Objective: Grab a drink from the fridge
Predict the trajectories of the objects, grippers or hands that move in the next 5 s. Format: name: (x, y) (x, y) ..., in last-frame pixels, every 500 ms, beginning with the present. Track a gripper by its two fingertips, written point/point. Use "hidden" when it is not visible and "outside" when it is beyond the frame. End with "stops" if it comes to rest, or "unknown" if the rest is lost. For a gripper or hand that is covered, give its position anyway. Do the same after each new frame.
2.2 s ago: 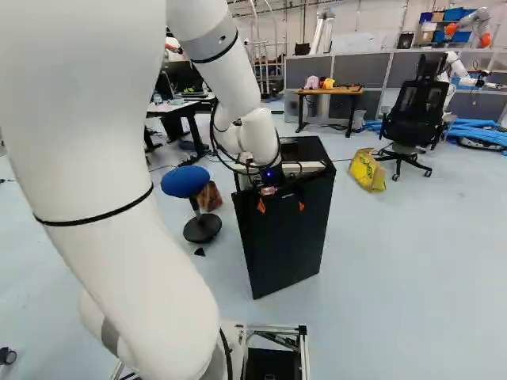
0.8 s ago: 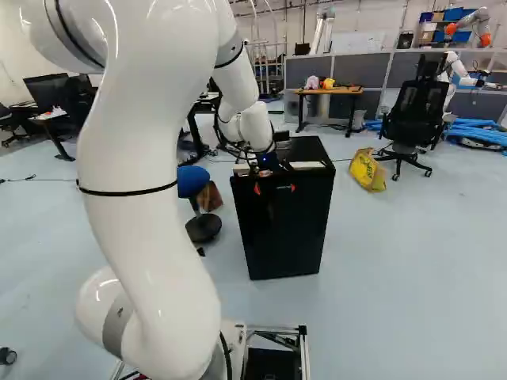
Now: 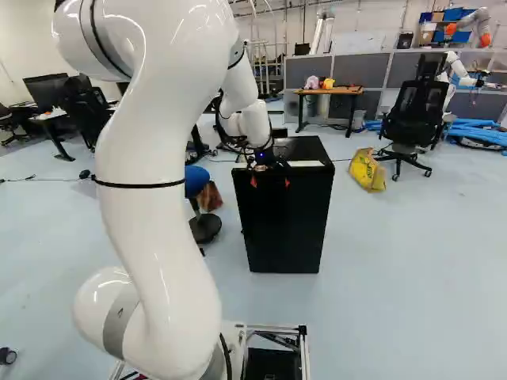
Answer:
robot gripper: (255, 187)/(287, 186) (254, 188)/(286, 187) (253, 189)/(286, 188) (251, 185)/(287, 186) (247, 171)/(284, 172) (246, 152)/(282, 152) (249, 145)/(282, 145) (252, 142)/(284, 143) stops

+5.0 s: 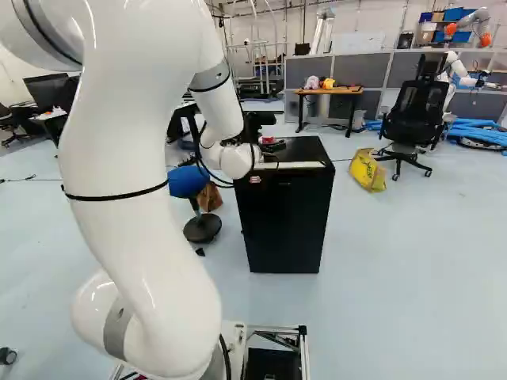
red drink can: (268, 146) (268, 146) (268, 146) (268, 146) (268, 146) (269, 146) (269, 145) (268, 141) (267, 138) (262, 139) (254, 143)
robot gripper: (254, 140)/(285, 142) (255, 139)/(285, 142) (257, 141)/(287, 143) (258, 142)/(288, 143) (259, 142)/(286, 144) (262, 143)/(281, 145) (263, 143)/(277, 144) (262, 139)/(276, 141) (261, 135)/(276, 137) (257, 138)/(272, 139) (249, 142)/(264, 144)

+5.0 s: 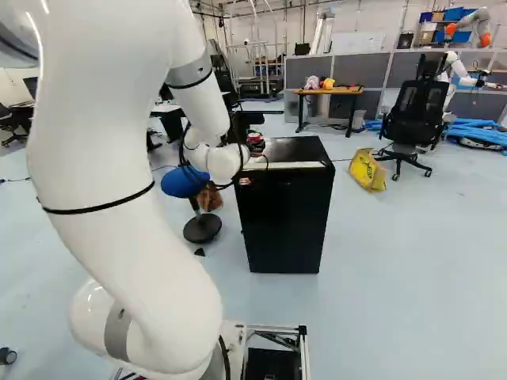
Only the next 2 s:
red drink can: (254, 143) (245, 155) (237, 169) (232, 179) (231, 183)
robot gripper: (249, 142)/(264, 144) (238, 154)/(254, 156) (230, 168)/(247, 169) (225, 178)/(242, 179) (224, 182)/(241, 183)

